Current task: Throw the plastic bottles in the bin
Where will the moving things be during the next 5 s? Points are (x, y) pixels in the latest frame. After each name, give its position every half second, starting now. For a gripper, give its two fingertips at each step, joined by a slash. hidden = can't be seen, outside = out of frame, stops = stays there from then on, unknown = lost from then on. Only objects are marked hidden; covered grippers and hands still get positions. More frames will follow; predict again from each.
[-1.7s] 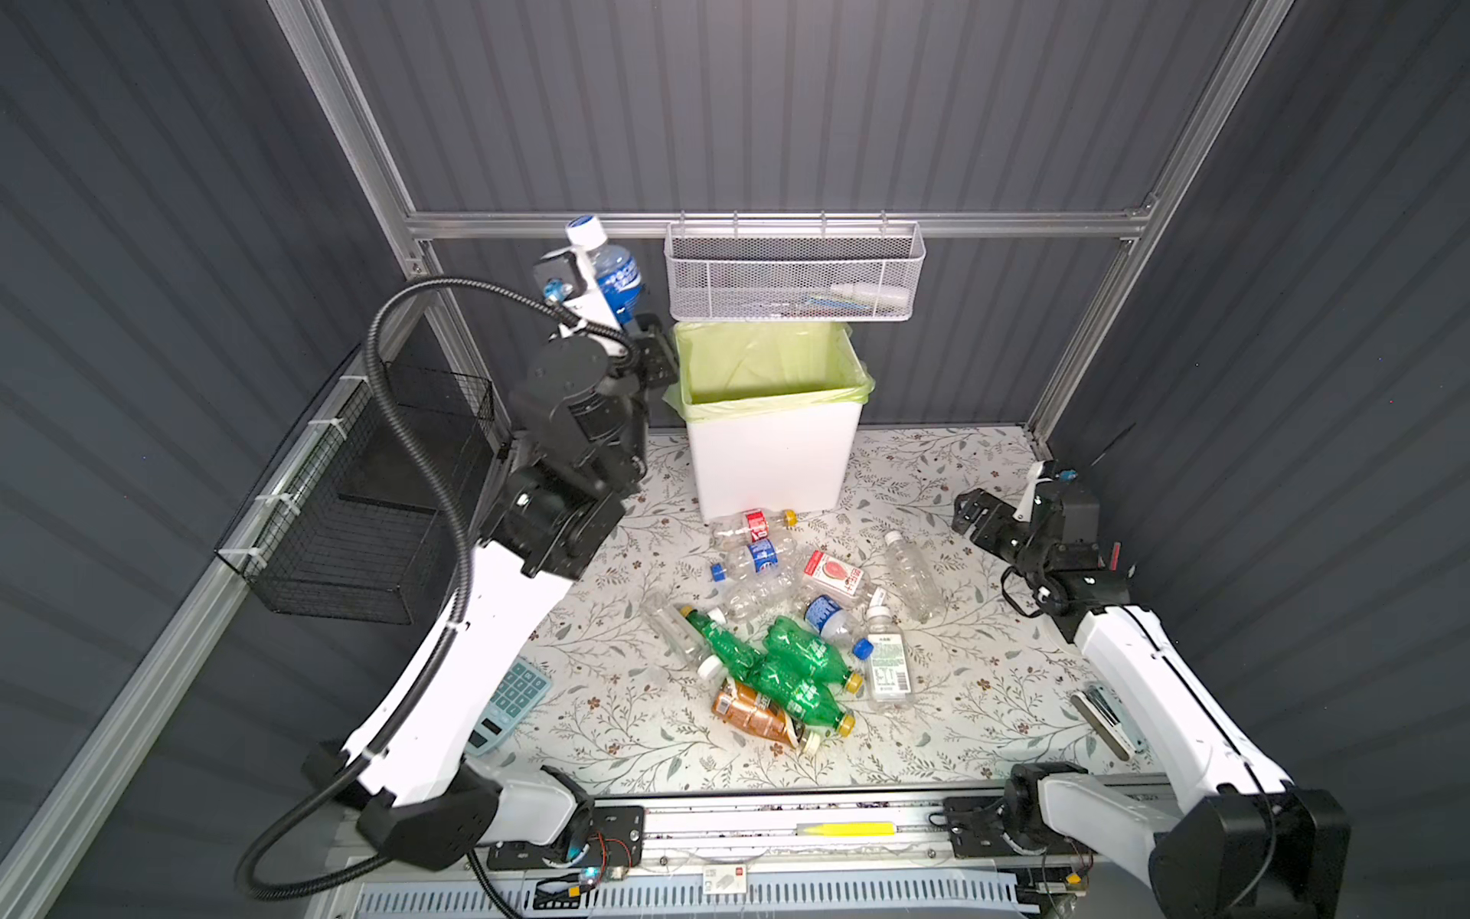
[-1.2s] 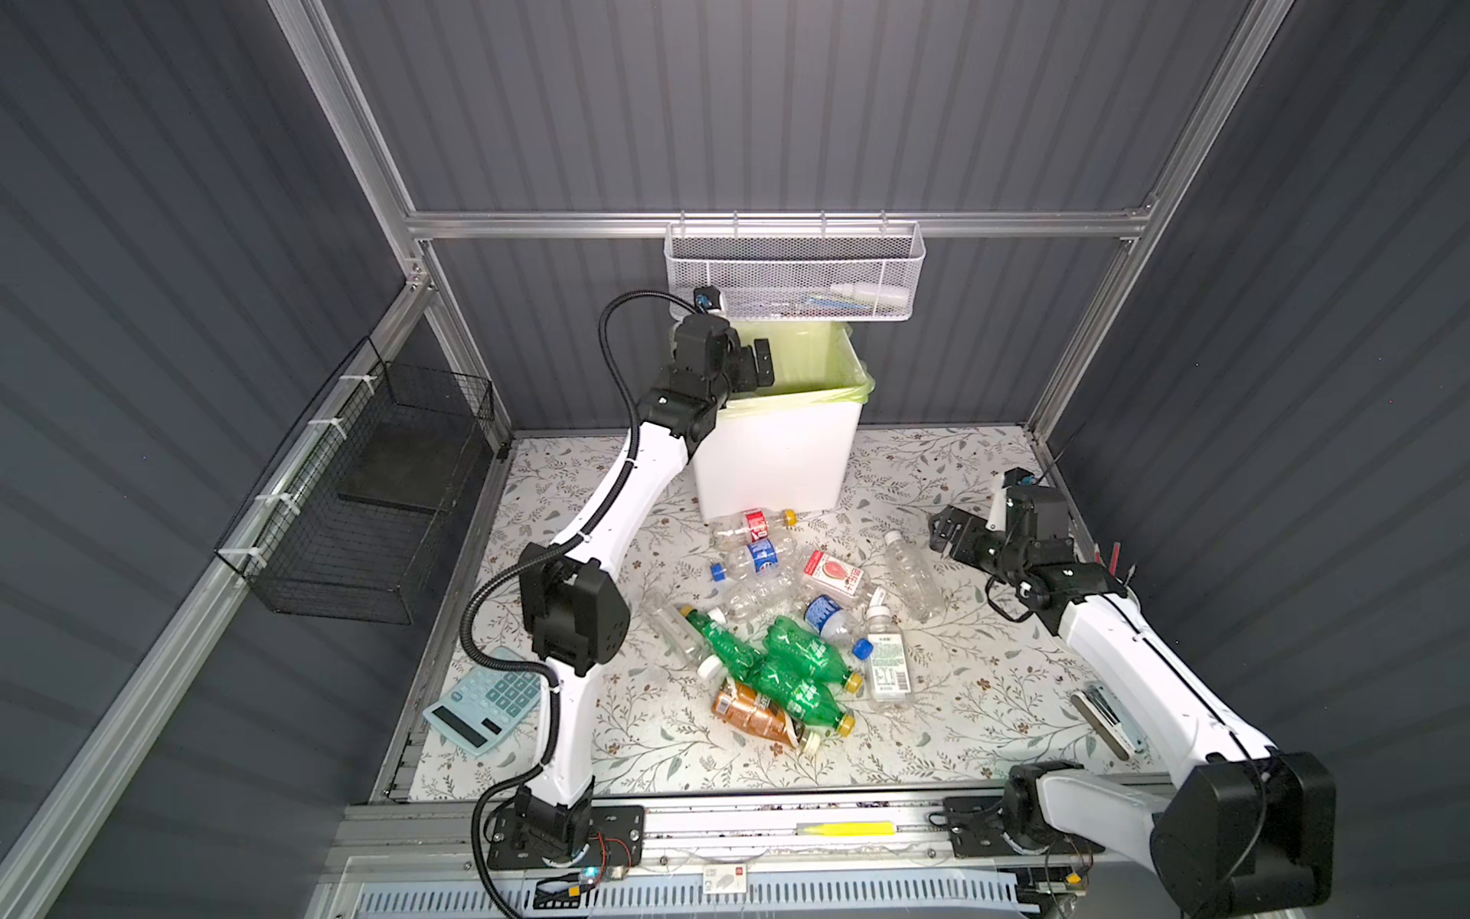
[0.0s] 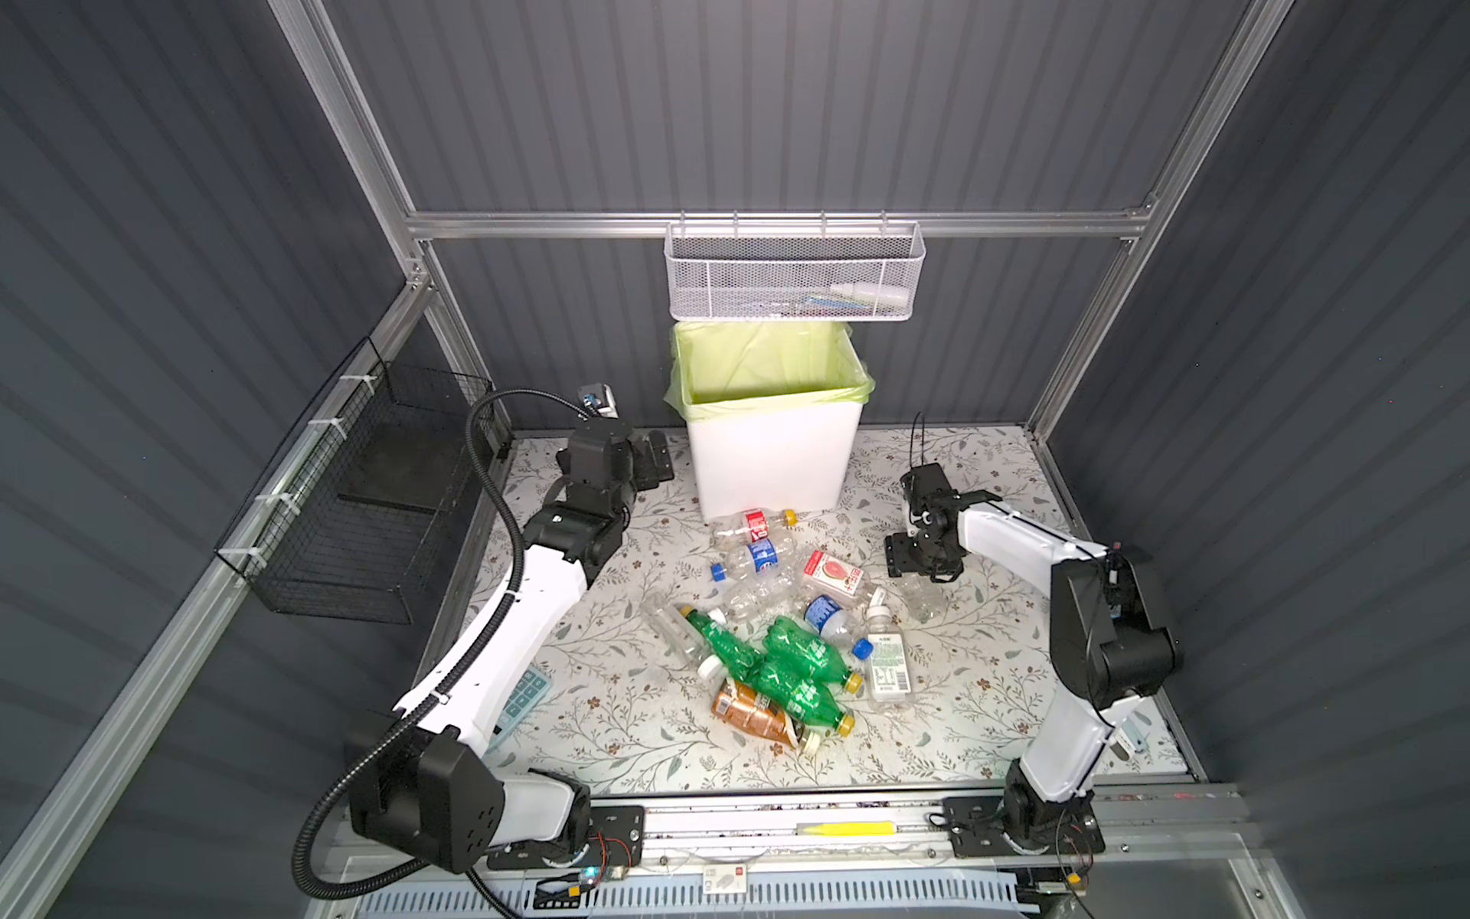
clear unlabelled bottle: (912, 577) (914, 569) (957, 386) (1011, 246) hidden hidden hidden hidden hidden hidden hidden
slim clear bottle with white cap: (680, 634) (680, 634) (680, 634) (680, 634) (680, 634) (680, 634) (680, 634) (680, 634) (669, 604) (642, 529) (616, 454)
robot's left gripper: (588, 446)/(652, 434) (575, 488)/(636, 472) (569, 511)/(627, 491) (580, 534)/(635, 514) (580, 540)/(634, 517) (620, 591)/(670, 562) (633, 637)/(678, 603) (643, 635)/(684, 604) (651, 634)/(681, 611) (657, 631)/(676, 616) (641, 600)/(658, 588)
robot's right gripper: (894, 565)/(933, 563) (897, 564)/(927, 562) (961, 356)/(998, 358) (837, 271)/(873, 280) (876, 285)/(935, 289) (911, 455)/(965, 467) (935, 500)/(989, 519) stops

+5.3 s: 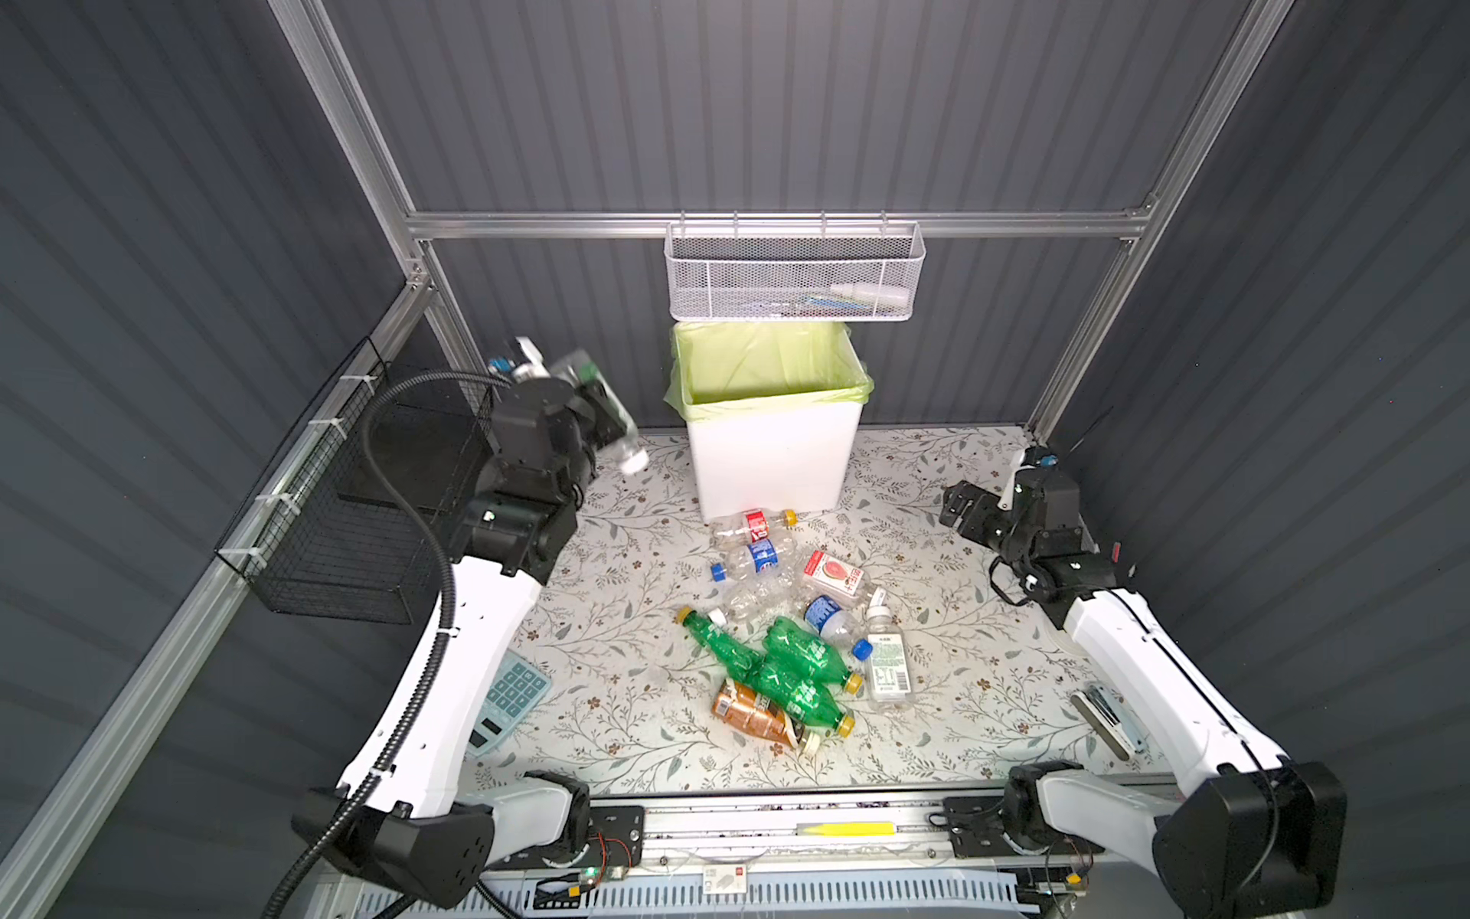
brown bottle: (760, 717) (760, 717) (760, 717) (760, 717) (760, 717) (760, 718) (760, 723) (761, 729) (764, 726) (758, 672) (822, 424)
robot's left gripper: (580, 397)/(601, 385) (699, 306)/(739, 294) (667, 277)/(729, 274) (649, 402)/(710, 398) (598, 462)/(656, 446) (579, 481)/(638, 462) (578, 489)/(637, 469) (575, 495)/(633, 475) (573, 497)/(631, 477) stops
robot's right gripper: (948, 491)/(1002, 512) (939, 496)/(988, 519) (899, 533)/(950, 551) (863, 603)/(919, 611) (768, 634)/(815, 608) (717, 712)/(744, 669) (723, 735)/(741, 693) (724, 738)/(738, 695) (734, 748)/(746, 707) (727, 731)/(738, 698) (745, 431)/(771, 405)

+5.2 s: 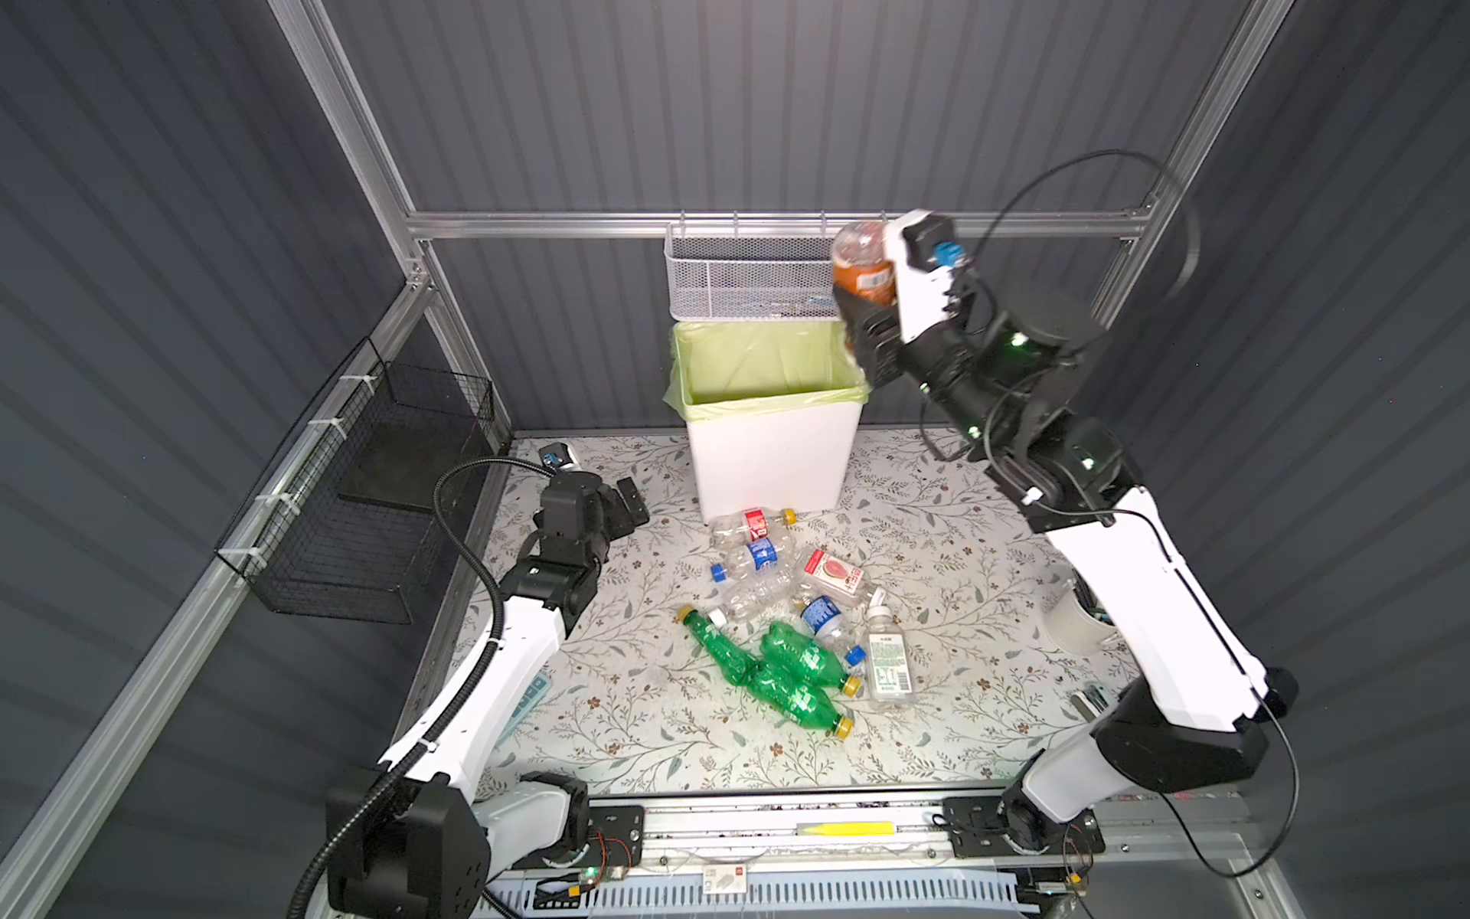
brown bottle: (866, 273) (783, 358) (790, 389) stops
slim green bottle: (719, 648) (719, 648) (719, 648) (719, 648) (719, 648) (717, 651) (714, 657) (709, 657) (690, 566) (694, 350) (753, 393)
robot's left gripper: (570, 504)/(628, 483) (589, 514)/(643, 494) (590, 524)/(644, 503) (624, 567)/(677, 544) (681, 624)/(728, 606) (695, 651)/(736, 631) (696, 660)/(727, 642) (700, 654)/(714, 644) (680, 552)/(695, 545) (678, 258)/(704, 255) (693, 301)/(761, 302)
robot's right gripper: (831, 295)/(869, 272) (775, 297)/(828, 285) (878, 309)/(947, 299) (882, 549)/(939, 552) (896, 567)/(954, 576) (900, 564)/(958, 573) (903, 561)/(961, 571) (904, 563)/(962, 572) (906, 561)/(965, 567) (943, 527)/(1006, 538) (929, 545)/(987, 556)

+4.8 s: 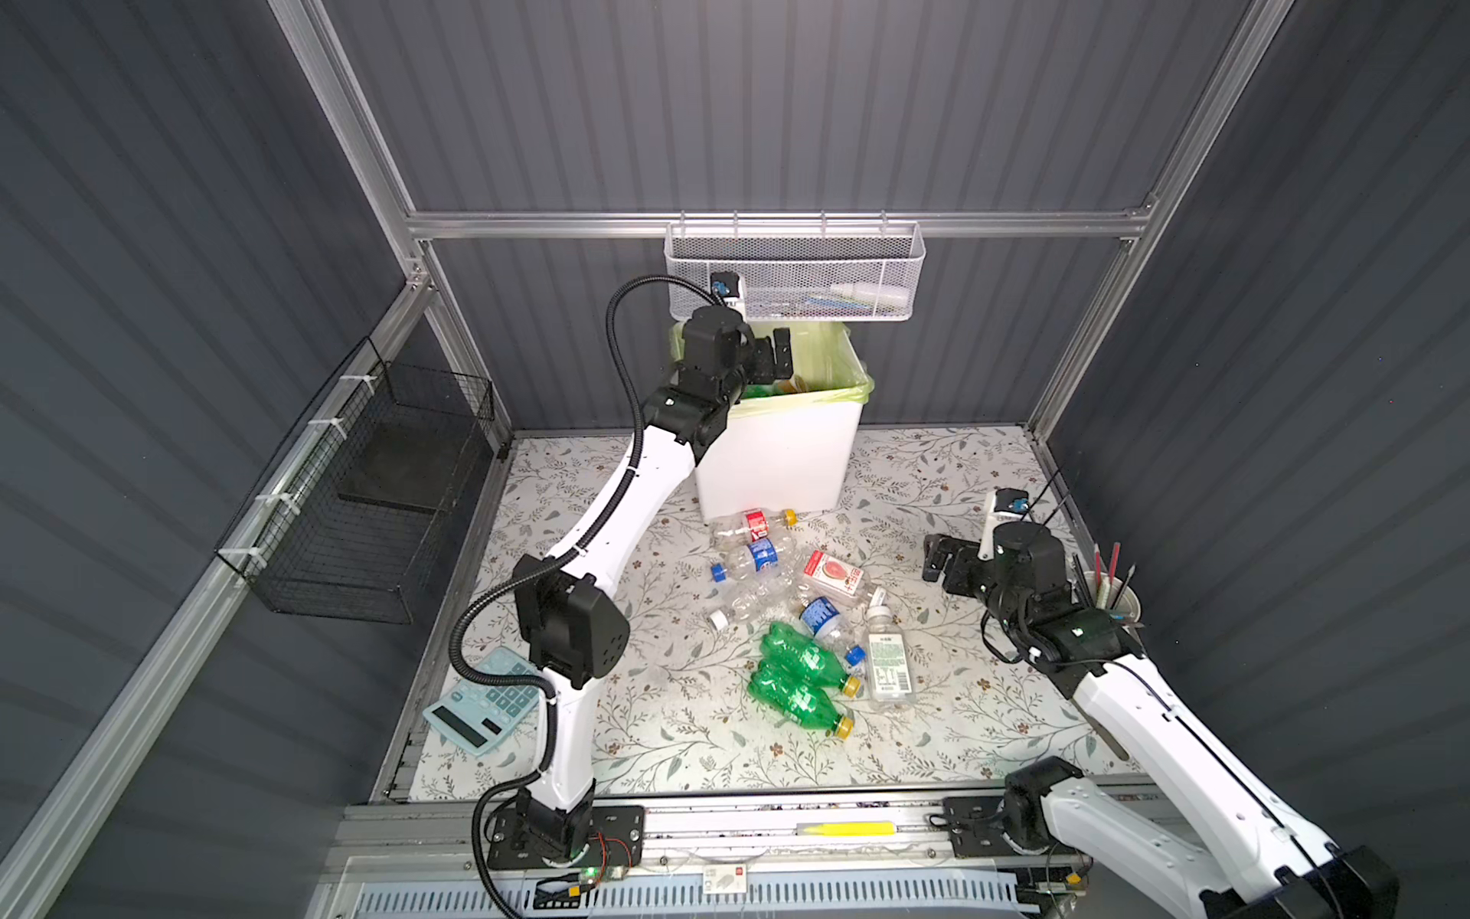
clear bottle with white label: (887, 652) (887, 652) (887, 652) (892, 653) (899, 655) (910, 652) (959, 449) (930, 321) (781, 388) hidden hidden
robot's left gripper: (723, 327)/(782, 325) (626, 276)/(706, 275) (650, 401)/(717, 403) (633, 416)/(700, 415) (632, 423)/(699, 422) (620, 435)/(688, 431) (613, 469)/(677, 462) (624, 508)/(684, 502) (633, 516)/(692, 509) (622, 528)/(682, 519) (617, 530)/(676, 518)
robot's right gripper: (928, 539)/(987, 548) (899, 581)/(955, 593) (861, 631)/(914, 641) (871, 649)/(918, 658) (884, 647)/(935, 659) (894, 655)/(930, 661) (937, 431)/(978, 436) (896, 265)/(931, 275) (855, 299)/(911, 305) (845, 483)/(901, 474) (769, 660)/(815, 622)

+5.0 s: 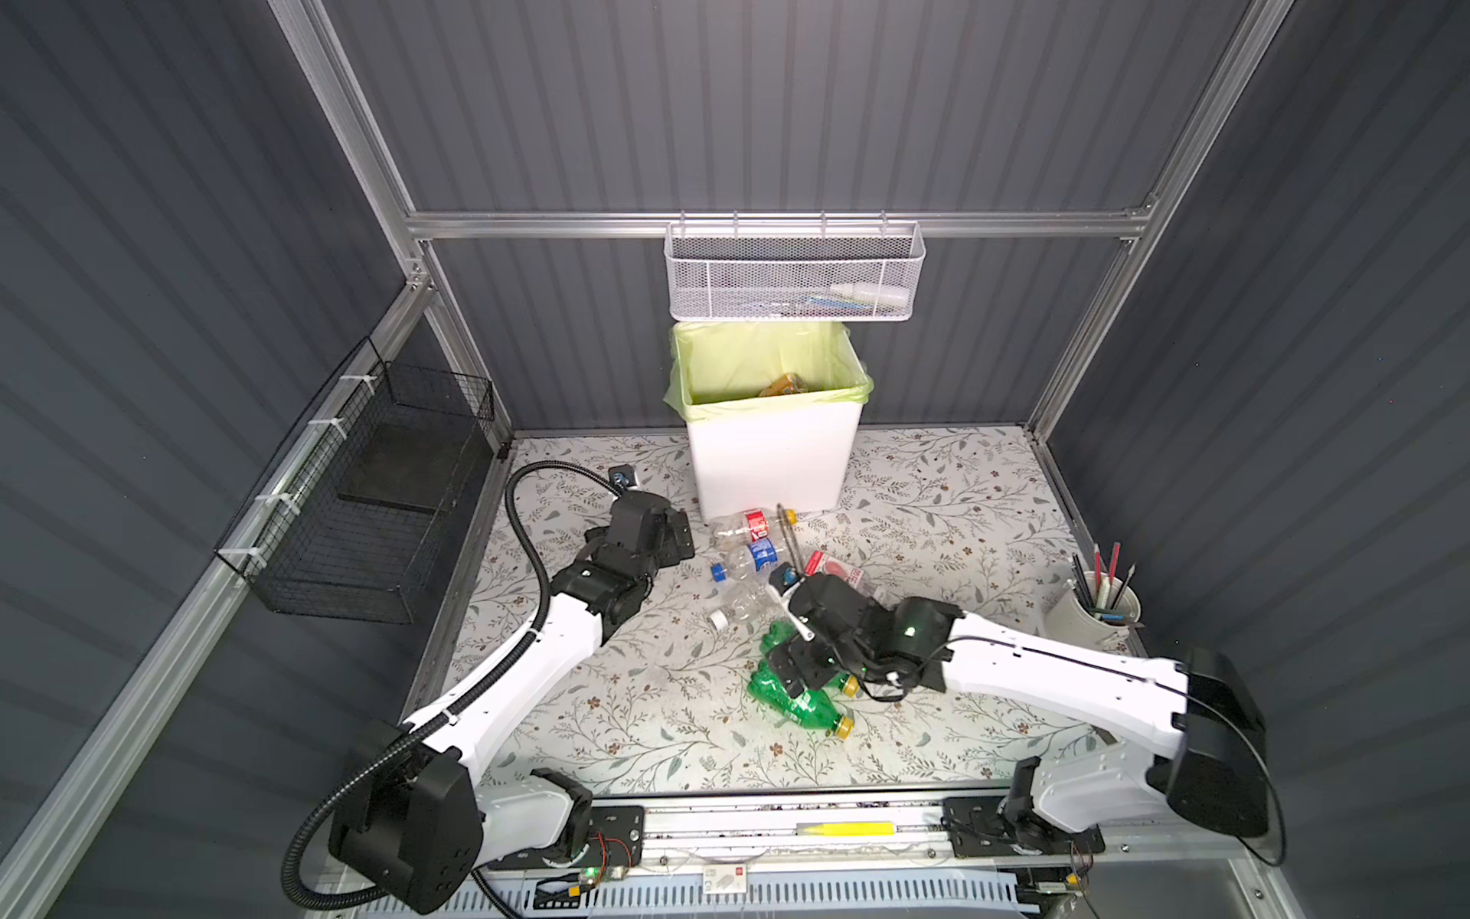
green bottle with yellow cap: (799, 696) (799, 701) (797, 708) (792, 715) (767, 545) (905, 241) (760, 388) stops
green bottle with yellow cap: (808, 657) hidden hidden (808, 657) (808, 657) (808, 657) (808, 657) (808, 657) (808, 657) (808, 669) (806, 687)
robot's left gripper: (617, 530)/(676, 518) (613, 528)/(672, 516) (610, 531)/(670, 519) (605, 533)/(665, 520) (605, 535)/(664, 522) (623, 530)/(682, 524) (660, 534)/(719, 545) (689, 531)/(743, 560) (645, 525)/(704, 537) (619, 527)/(680, 526) (617, 531)/(678, 529)
robot's right gripper: (769, 660)/(815, 622) (757, 704)/(790, 665) (763, 716)/(789, 681) (767, 715)/(785, 688) (749, 543)/(772, 520) (866, 246)/(910, 230) (780, 343)/(836, 332) (856, 385)/(920, 370) (771, 601)/(818, 564) (768, 675)/(800, 638) (773, 682)/(797, 652)

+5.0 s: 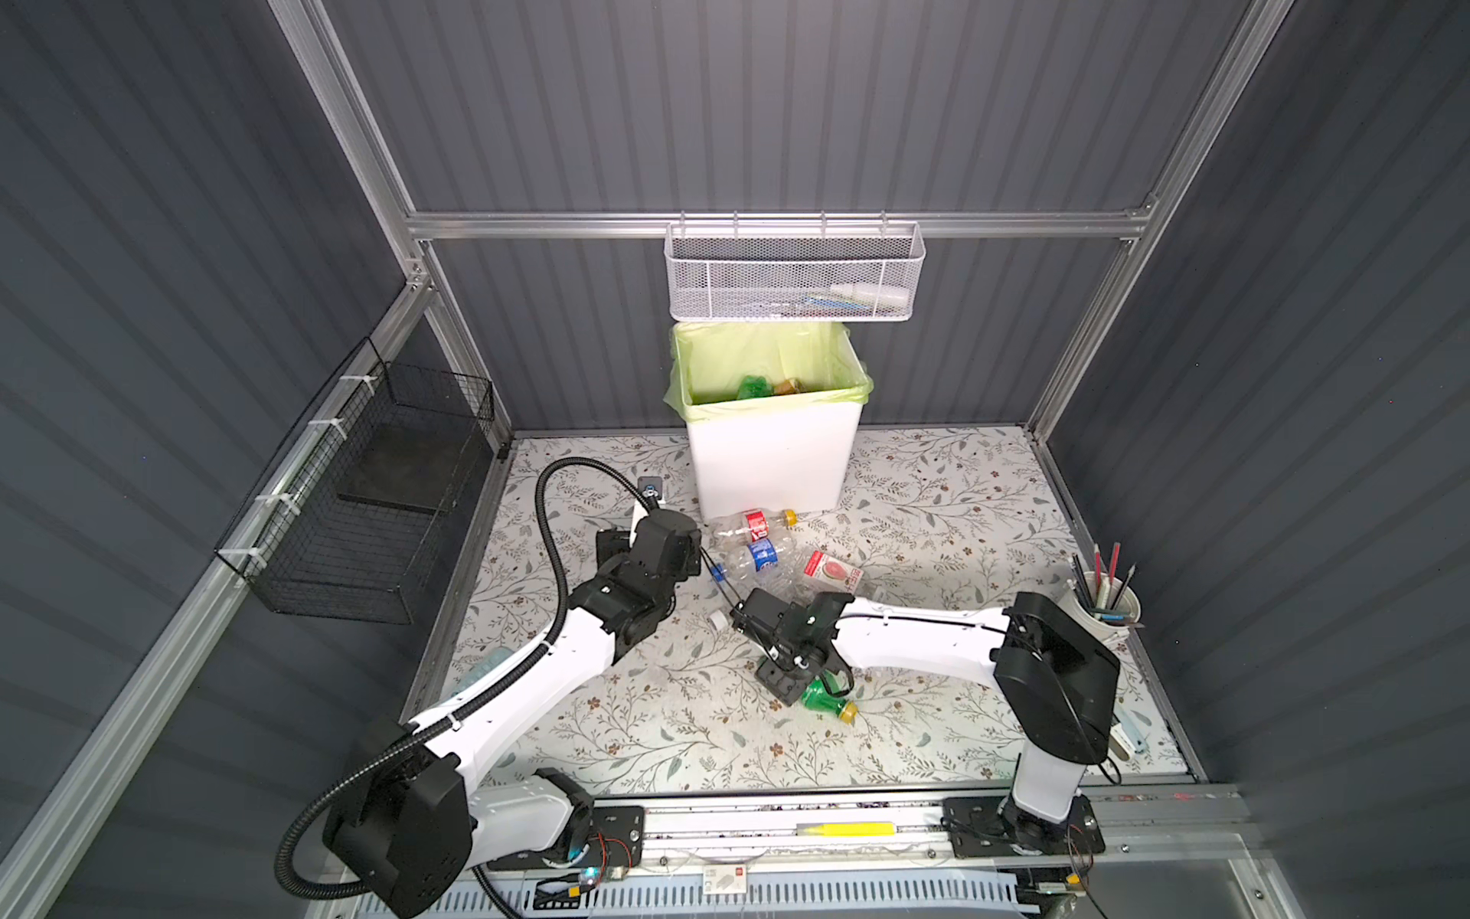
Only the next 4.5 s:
green bottle with yellow cap: (806, 687) (803, 623) (834, 323) (807, 299) (804, 399) (819, 395) stops
clear bottle with white cap: (753, 597) (753, 597) (753, 597) (753, 597) (753, 597) (753, 597) (753, 597) (753, 597) (751, 601) (737, 625)
robot's left gripper: (617, 531)/(678, 529) (615, 531)/(677, 528) (623, 533)/(683, 532) (637, 540)/(696, 542) (643, 537)/(702, 542) (697, 535)/(750, 559) (736, 547)/(778, 579) (752, 564)/(783, 593) (751, 575)/(776, 598) (730, 599)/(757, 621)
robot's right gripper: (773, 682)/(797, 652) (761, 641)/(781, 617) (835, 299)/(877, 277) (750, 298)/(803, 282) (857, 250)/(933, 234) (872, 362)/(938, 353) (955, 442)/(1018, 451) (971, 475)/(1030, 493) (968, 484)/(1027, 503) (966, 488)/(1023, 507)

